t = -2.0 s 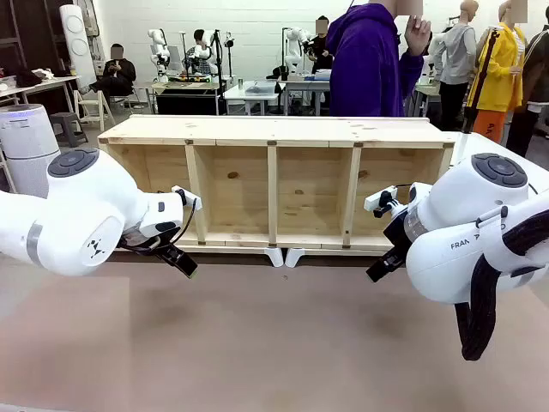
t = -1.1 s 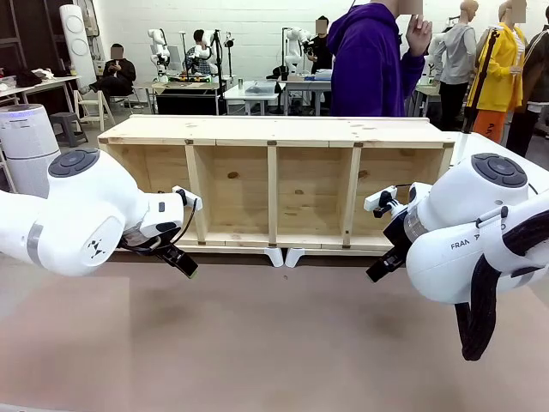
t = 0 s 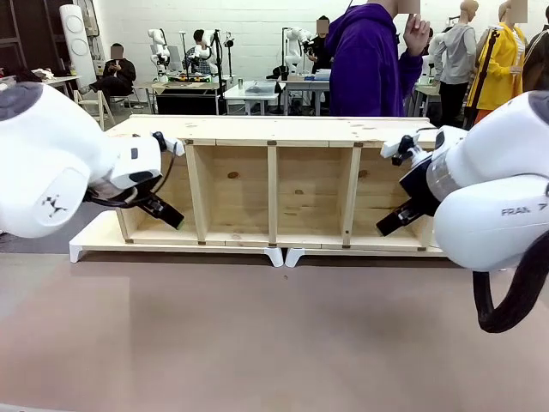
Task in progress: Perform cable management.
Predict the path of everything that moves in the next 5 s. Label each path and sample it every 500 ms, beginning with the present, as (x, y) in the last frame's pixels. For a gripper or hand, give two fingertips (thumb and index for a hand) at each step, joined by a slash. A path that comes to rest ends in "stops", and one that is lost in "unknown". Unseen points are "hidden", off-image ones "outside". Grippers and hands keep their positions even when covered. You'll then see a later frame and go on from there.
black power cable with plug: hidden hidden (508, 194) (507, 194) (506, 194) (500, 193) (493, 191) (480, 173) (347, 97) (210, 93) (142, 103)
hand on the left: outside outside outside outside outside outside outside (398, 112)/(397, 118) (309, 76)/(327, 94) (174, 76)/(174, 85) (120, 88)/(117, 97)
hand on the right: (407, 22)/(411, 13) outside outside outside outside outside outside (405, 114)/(415, 117) (383, 115)/(395, 118) outside outside
robot's left gripper: (183, 224)/(155, 204) (157, 194)/(124, 175) (121, 158)/(79, 141) stops
robot's right gripper: (411, 211)/(379, 229) (451, 180)/(412, 198) (483, 164)/(439, 181) stops

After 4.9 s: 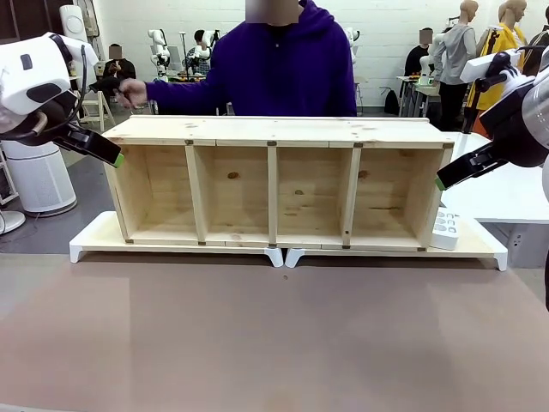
black power cable with plug: (142, 103) hidden hidden hidden hidden (226, 263) (225, 270) (218, 283) (208, 293) (204, 299) (200, 298)

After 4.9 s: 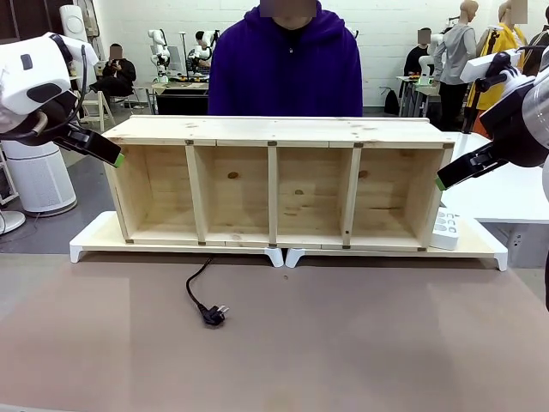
robot's right gripper: (485, 165)/(440, 182) (485, 165)/(440, 182) (432, 155)/(393, 177) (355, 161)/(322, 183) (302, 179)/(272, 199) (273, 200)/(239, 216) (238, 236)/(204, 256) (225, 259)/(190, 280) (219, 266)/(184, 287) (220, 266)/(186, 287) (221, 282)/(188, 303)

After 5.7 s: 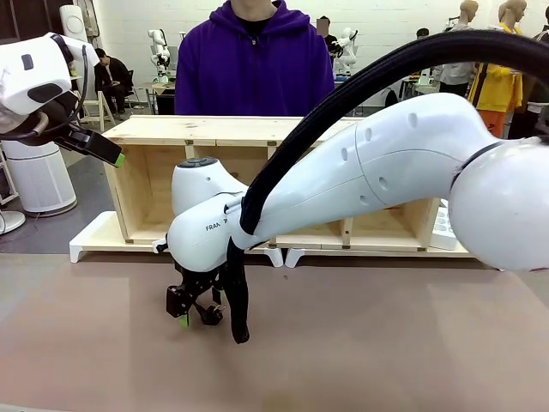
black power cable with plug: (198, 298) (198, 298) (200, 298) (202, 297) (204, 296) (204, 296) (207, 296) (230, 297) (272, 301) (292, 302) (298, 301)
robot's right gripper: (214, 303)/(182, 323) (209, 309)/(186, 325) (205, 312)/(198, 317) (204, 313)/(199, 316) (204, 312)/(199, 316) (204, 312)/(199, 316) (203, 311)/(198, 315) (229, 315)/(223, 319) (287, 319)/(281, 323) (323, 340)/(315, 341) (318, 339)/(310, 340)

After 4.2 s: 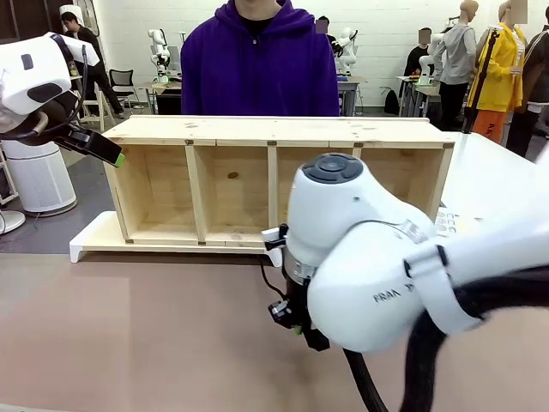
black power cable with plug: (288, 302) (294, 301) (301, 301) (314, 289) (329, 275) (367, 255) (393, 247) (403, 240) stops
hand on the left: outside outside (223, 113)/(238, 118) (221, 107)/(236, 110) (219, 100)/(233, 99) (216, 94)/(233, 100) (215, 93)/(231, 100) (214, 91)/(229, 99) (213, 92)/(227, 99) stops
robot's right gripper: (303, 327)/(296, 330) (321, 338)/(313, 339) (319, 338)/(311, 339) (320, 337)/(312, 338) (359, 303)/(350, 303) (426, 263)/(417, 261) (507, 242)/(497, 238) (538, 235)/(528, 231) outside/(539, 208) outside/(540, 207) outside/(543, 205)

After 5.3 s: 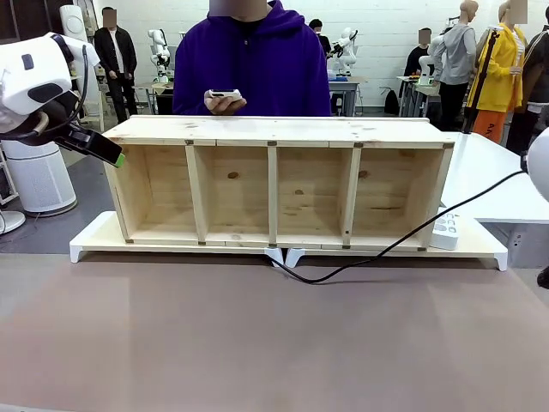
black power cable with plug: (407, 236) (404, 216) (402, 223) (401, 231) (401, 237) (401, 241) stops
hand on the left: (208, 92)/(222, 99) (205, 91)/(220, 97) (203, 92)/(219, 98) (210, 89)/(224, 95) (262, 88)/(276, 94) (318, 108)/(326, 115) outside outside outside outside outside
hand on the right: outside outside outside outside outside outside outside outside (471, 135)/(477, 150) (472, 142)/(468, 148) (473, 147)/(464, 147)
robot's right gripper: outside/(547, 186) (533, 150)/(523, 151) (525, 144)/(516, 146) (502, 140)/(494, 142) (486, 139)/(478, 140) (492, 148)/(485, 148) stops

